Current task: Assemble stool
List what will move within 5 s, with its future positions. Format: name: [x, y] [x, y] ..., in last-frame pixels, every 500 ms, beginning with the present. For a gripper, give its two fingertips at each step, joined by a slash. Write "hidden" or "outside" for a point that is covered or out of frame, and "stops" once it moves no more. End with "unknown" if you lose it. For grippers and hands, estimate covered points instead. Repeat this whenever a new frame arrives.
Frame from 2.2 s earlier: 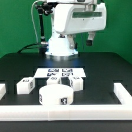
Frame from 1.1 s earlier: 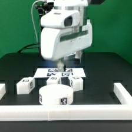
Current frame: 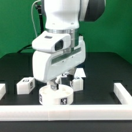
round white stool seat: [56, 95] [54, 96] [54, 96] [53, 96] [51, 98] [52, 98] [63, 98] [83, 98] [96, 99] [99, 99] [102, 100]
gripper: [56, 88]/[69, 80] [52, 95]/[65, 86] [53, 95]/[66, 87] [56, 96]/[65, 90] [60, 93]/[61, 92] [60, 93]/[61, 92] [71, 92]/[72, 91] [89, 92]/[89, 92] [102, 93]/[102, 93] [109, 94]/[110, 93] [106, 96]/[112, 91]

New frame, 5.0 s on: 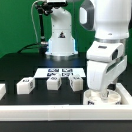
gripper: [106, 96]/[112, 91] [100, 92]/[109, 84] [81, 83]/[92, 76] [73, 82]/[86, 75] [66, 82]/[84, 77] [63, 81]/[83, 79] [66, 80]/[87, 79] [66, 81]/[87, 80] [67, 81]/[86, 80] [67, 80]/[87, 79] [68, 84]/[87, 82]

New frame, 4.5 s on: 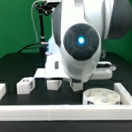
white stool leg: [76, 83] [76, 83] [77, 83] [80, 76] [85, 71] [90, 66] [94, 66] [99, 68] [101, 70] [101, 71] [107, 73]
gripper: [67, 80]/[87, 79] [68, 84]/[87, 82] [73, 86]/[83, 85] [75, 81]/[85, 80] [83, 70]/[93, 69] [85, 68]/[96, 67] [89, 65]/[100, 64] [95, 59]/[107, 58] [97, 60]/[109, 59] [95, 59]/[108, 58] [102, 63]/[115, 61]

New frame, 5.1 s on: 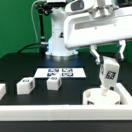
round white stool seat: [101, 100] [101, 100] [101, 100] [101, 100] [101, 100] [101, 100] [101, 100] [101, 100] [101, 100] [100, 100] [99, 100]
white stool leg: [109, 74] [102, 77] [106, 77] [111, 77] [115, 77] [119, 78] [120, 78] [119, 79] [117, 81] [117, 83] [113, 84]
gripper: [103, 63]/[116, 61] [96, 66]/[109, 64] [104, 67]/[117, 65] [104, 68]/[117, 65] [115, 66]/[127, 63] [115, 67]/[128, 64] [113, 68]/[126, 65] [110, 68]/[123, 66] [110, 70]/[123, 68] [110, 73]/[122, 71] [107, 73]/[120, 71]

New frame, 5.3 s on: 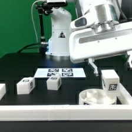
white stool leg: [111, 85] [109, 85] [106, 85] [102, 85] stops
gripper: [102, 74]/[125, 70] [100, 75]/[125, 70] [94, 73]/[120, 69] [93, 72]/[119, 68] [94, 73]/[120, 69] [91, 69]/[118, 65] [91, 70]/[116, 65] [95, 71]/[119, 63] [94, 73]/[117, 66] [95, 73]/[115, 66] [91, 76]/[103, 69]

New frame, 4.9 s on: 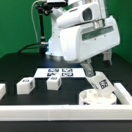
round white stool seat: [98, 100] [98, 100] [98, 100] [98, 100] [98, 100] [98, 100] [104, 100] stops
white stool leg: [101, 85] [101, 85] [101, 85] [101, 85] [102, 85] [102, 85] [108, 85] [113, 84] [115, 84] stops
gripper: [93, 75]/[106, 68] [90, 77]/[96, 70] [91, 78]/[88, 72] [95, 78]/[84, 73] [102, 78]/[91, 73] [102, 78]/[95, 75] [107, 78]/[102, 75] [117, 76]/[113, 73] [119, 77]/[115, 74] [117, 77]/[117, 73] [115, 77]/[120, 73]

